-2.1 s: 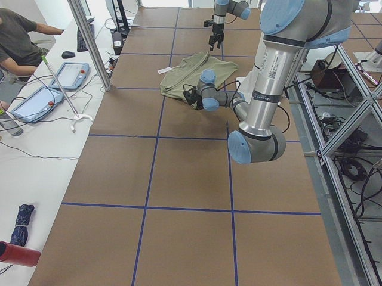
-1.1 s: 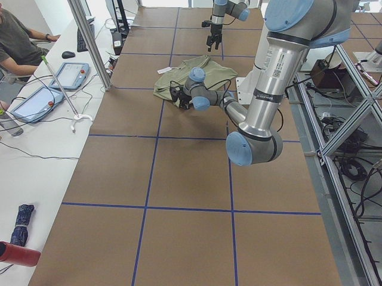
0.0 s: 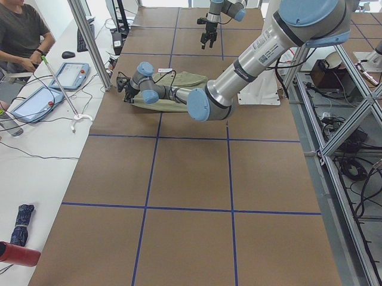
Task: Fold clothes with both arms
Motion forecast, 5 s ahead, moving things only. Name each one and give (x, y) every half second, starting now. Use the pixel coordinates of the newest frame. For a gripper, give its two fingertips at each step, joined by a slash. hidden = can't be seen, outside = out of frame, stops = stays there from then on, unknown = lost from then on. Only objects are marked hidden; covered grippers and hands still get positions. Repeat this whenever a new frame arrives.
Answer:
robot's left gripper: (125, 102)/(125, 101) (123, 103)/(123, 99) (135, 107)/(135, 101) (139, 113)/(139, 107) (139, 116)/(139, 110) (140, 117)/(140, 111) (140, 118)/(140, 112) (141, 116)/(141, 110) (142, 115)/(141, 109) stops
robot's right gripper: (203, 50)/(211, 49) (198, 54)/(205, 53) (194, 66)/(199, 63) (197, 78)/(196, 71) (201, 83)/(198, 78) (201, 84)/(199, 80) (198, 82)/(198, 82) (199, 78)/(198, 78) (202, 77)/(200, 73) (196, 77)/(192, 69) (185, 83)/(182, 73)

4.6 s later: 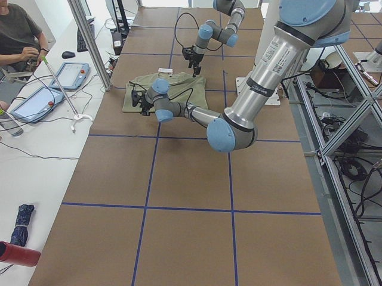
robot's right gripper: (194, 77)/(190, 69) (185, 83)/(181, 74) (182, 85)/(180, 79) (179, 82)/(179, 82) (180, 80)/(180, 80) (183, 79)/(182, 78) (183, 79)/(181, 74) (189, 76)/(189, 69) (197, 80)/(201, 74) (199, 81)/(204, 76) (199, 81)/(203, 77)

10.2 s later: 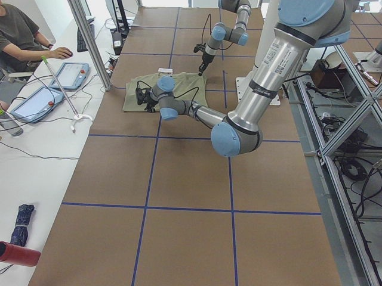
olive green shirt: (167, 92) (169, 91) (171, 90) (172, 89) (172, 89) (172, 89) (173, 89) (176, 88) (179, 86) (175, 86) (171, 87)
robot's left gripper: (147, 110)/(146, 103) (177, 106)/(175, 100) (203, 106)/(200, 100) (209, 106)/(206, 100) (212, 108)/(209, 102) (213, 107)/(210, 102) (212, 103)/(212, 103) (216, 95)/(215, 95) (220, 81)/(220, 81) (188, 78)/(187, 78) (159, 84)/(159, 83)
robot's right gripper: (200, 76)/(200, 76) (204, 72)/(204, 72) (206, 71)/(207, 71) (207, 71)/(207, 71) (207, 71)/(207, 71) (207, 71)/(207, 71) (207, 71)/(207, 71) (211, 70)/(211, 70) (214, 61)/(215, 61) (192, 59)/(192, 59) (170, 62)/(171, 62)

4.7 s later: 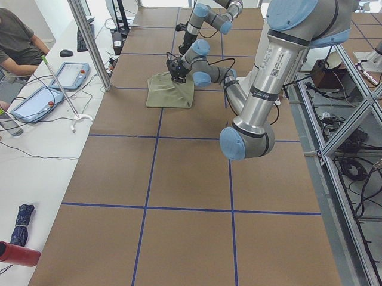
robot's left gripper: (173, 80)/(173, 80) (154, 86)/(154, 85) (146, 96)/(146, 95) (134, 105)/(132, 96) (138, 98)/(136, 88) (139, 94)/(138, 83) (139, 93)/(138, 82) (140, 93)/(139, 81) (141, 94)/(139, 82) (143, 103)/(143, 92) (138, 127)/(142, 116)
robot's right gripper: (182, 60)/(182, 60) (165, 65)/(165, 65) (157, 69)/(160, 68) (146, 65)/(152, 60) (151, 69)/(156, 65) (162, 78)/(162, 77) (168, 85)/(168, 85) (158, 84)/(158, 84) (145, 74)/(145, 74) (145, 65)/(145, 65) (154, 40)/(154, 40)

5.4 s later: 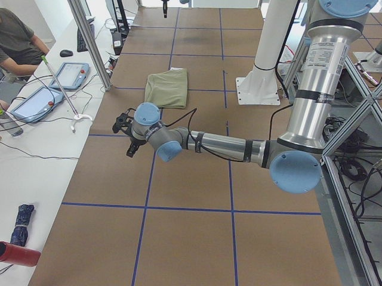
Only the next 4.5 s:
robot's left gripper: (131, 154)/(139, 142) (131, 175)/(140, 158) (151, 188)/(159, 168) (162, 192)/(169, 172) (166, 198)/(172, 177) (167, 194)/(173, 174) (173, 195)/(178, 174) (174, 196)/(179, 175) (170, 193)/(176, 173) (161, 189)/(166, 169)
robot's right gripper: (167, 19)/(167, 19) (184, 10)/(183, 6) (187, 9)/(187, 4) (190, 9)/(190, 4) (190, 9)/(190, 4) (190, 10)/(190, 5) stops

